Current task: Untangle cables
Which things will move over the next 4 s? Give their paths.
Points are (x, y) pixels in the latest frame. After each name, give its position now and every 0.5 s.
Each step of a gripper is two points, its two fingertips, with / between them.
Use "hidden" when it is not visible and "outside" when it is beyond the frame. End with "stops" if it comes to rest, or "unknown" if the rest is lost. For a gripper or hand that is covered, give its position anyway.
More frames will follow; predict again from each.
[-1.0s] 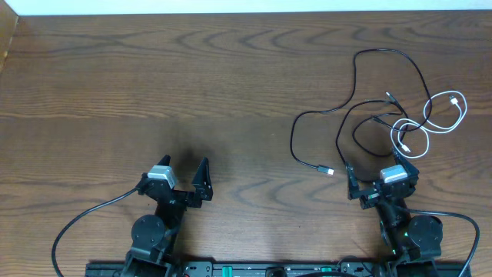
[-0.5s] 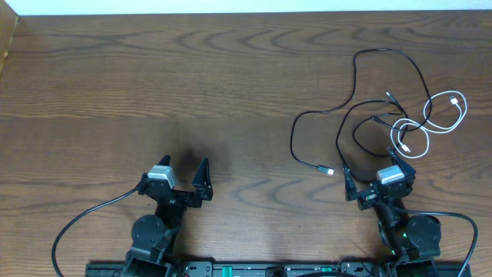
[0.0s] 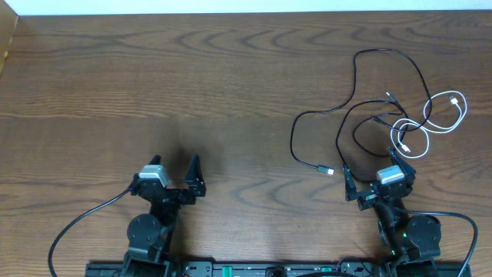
robot's left gripper: (158, 157)/(194, 156) (137, 160)/(173, 152) stops

